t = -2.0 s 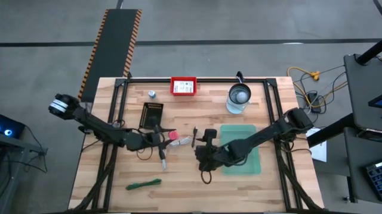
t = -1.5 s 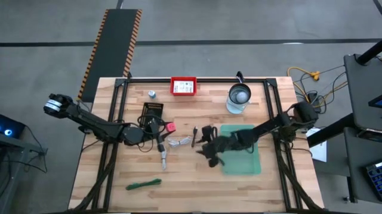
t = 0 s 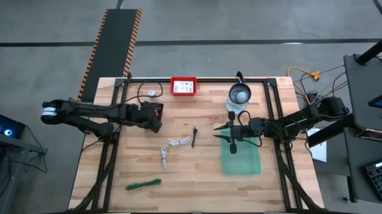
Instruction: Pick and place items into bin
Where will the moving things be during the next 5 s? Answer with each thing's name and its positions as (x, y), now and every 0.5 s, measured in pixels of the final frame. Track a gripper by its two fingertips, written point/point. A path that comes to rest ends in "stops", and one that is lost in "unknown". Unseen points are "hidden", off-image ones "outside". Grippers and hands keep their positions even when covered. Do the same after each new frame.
pink cube charger: (157, 112) hidden hidden hidden hidden (155, 121) stops
robot's left gripper: (153, 116)/(156, 119) (150, 121)/(153, 124) (149, 124)/(153, 126) (148, 122)/(154, 127) (154, 113)/(160, 119) (150, 91)/(157, 97) (147, 91)/(153, 96) (149, 88)/(155, 93) (148, 89)/(154, 94) (148, 92)/(154, 97) (149, 92)/(155, 96)

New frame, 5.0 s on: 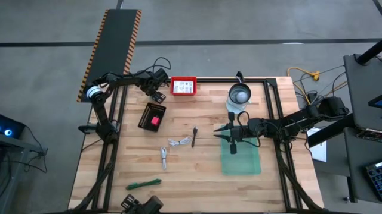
robot's left gripper: (149, 92)/(155, 96) (151, 94)/(154, 96) (152, 93)/(155, 96) (152, 90)/(155, 93) (151, 89)/(154, 92) (153, 92)/(156, 95) (156, 97)/(160, 100) (155, 105)/(158, 108) (154, 109)/(157, 113) (148, 117)/(151, 120) (146, 120)/(149, 123)

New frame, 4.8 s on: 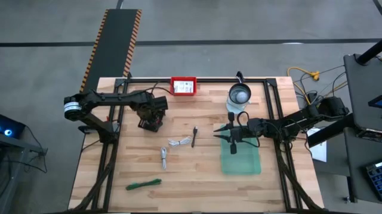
robot's left gripper: (147, 118)/(151, 122) (145, 121)/(148, 124) (145, 120)/(149, 124) (144, 120)/(149, 125) (153, 116)/(157, 122) (168, 121)/(169, 128) (179, 133)/(179, 141) (178, 139)/(179, 146) (177, 141)/(178, 148) (176, 142)/(177, 147) (175, 144)/(175, 144)

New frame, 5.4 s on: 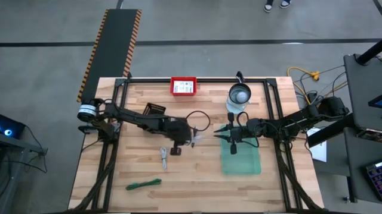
bundled white cable: (191, 140) (198, 137) (202, 130) (204, 127) (205, 127) stops
robot's left gripper: (188, 142)/(188, 142) (196, 138)/(196, 139) (201, 130)/(201, 131) (204, 127)/(204, 128) (204, 127)/(204, 128) (204, 127)/(204, 128) (204, 127)/(204, 128) (199, 124)/(199, 130) (177, 121)/(177, 127) (161, 122)/(161, 128) (156, 123)/(156, 129)
robot's right gripper: (213, 135)/(213, 133) (213, 136)/(213, 132) (211, 135)/(211, 125) (209, 132)/(210, 122) (209, 129)/(210, 122) (209, 129)/(210, 125) stops

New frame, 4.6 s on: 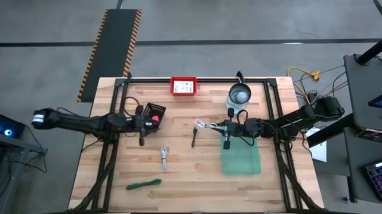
bundled white cable: (207, 124) (207, 124) (211, 127) (223, 127) hidden hidden hidden hidden hidden hidden (239, 141)
robot's right gripper: (210, 127)/(210, 126) (210, 127)/(210, 126) (212, 128)/(212, 127) (223, 127)/(223, 126) (236, 133)/(236, 133) (241, 136)/(241, 135) (244, 137)/(244, 137) (243, 139)/(244, 136) (242, 140)/(244, 135) (241, 141)/(243, 134) (238, 142)/(241, 134)

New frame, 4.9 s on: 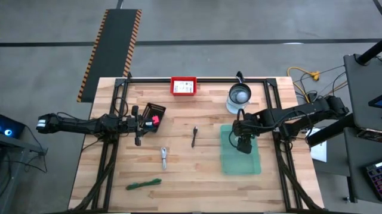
bundled white cable: (240, 140) (236, 145) (232, 151) stops
robot's right gripper: (239, 142)/(241, 134) (236, 142)/(238, 134) (233, 142)/(235, 133) (216, 135)/(217, 126) (200, 141)/(199, 131) (196, 144)/(192, 136) (197, 142)/(192, 136) (194, 144)/(190, 140) stops

